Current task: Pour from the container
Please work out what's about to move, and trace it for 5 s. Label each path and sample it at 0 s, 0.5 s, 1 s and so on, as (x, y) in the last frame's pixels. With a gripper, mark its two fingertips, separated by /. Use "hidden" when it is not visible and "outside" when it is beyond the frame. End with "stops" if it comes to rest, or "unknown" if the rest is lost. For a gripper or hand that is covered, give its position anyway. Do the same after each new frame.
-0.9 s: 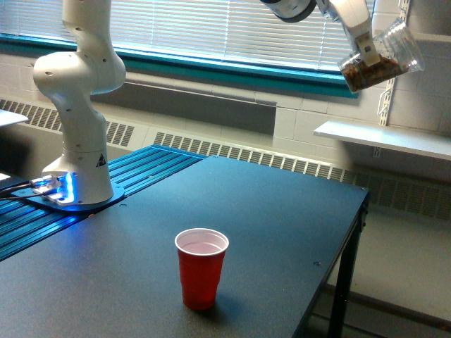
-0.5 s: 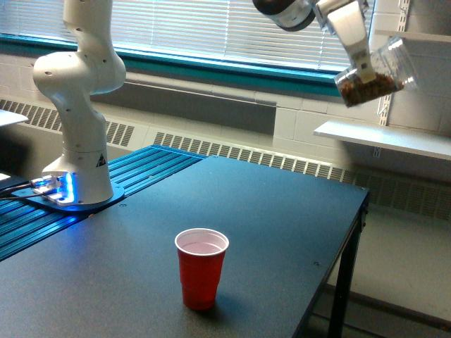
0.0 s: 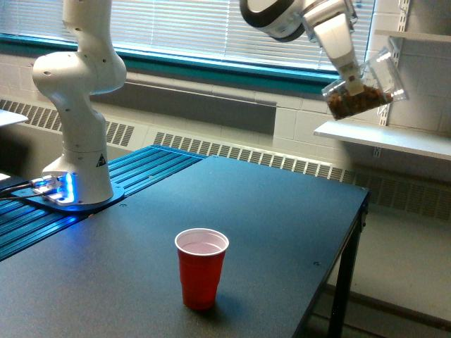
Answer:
clear plastic cup: (365, 87) (321, 98) (275, 114) (233, 137) (204, 158) (177, 179) (165, 192) (163, 198) (166, 202) (167, 204) (169, 206)
brown almonds: (357, 102) (313, 114) (266, 130) (224, 150) (194, 169) (168, 189) (156, 201) (157, 207) (161, 211) (163, 214) (165, 216)
gripper: (358, 98)/(359, 99) (321, 109)/(322, 109) (268, 127)/(270, 128) (222, 151)/(224, 151) (199, 167)/(201, 167) (172, 187)/(175, 187) (161, 199)/(163, 199) (158, 204)/(160, 204) (161, 206)/(163, 206) stops

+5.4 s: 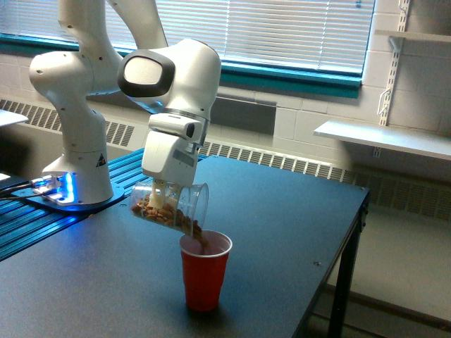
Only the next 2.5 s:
clear plastic cup: (171, 206) (173, 207) (172, 207) (170, 210) (172, 209) (179, 203)
brown almonds: (168, 217) (174, 221) (184, 232) (197, 261) (204, 279) (204, 282)

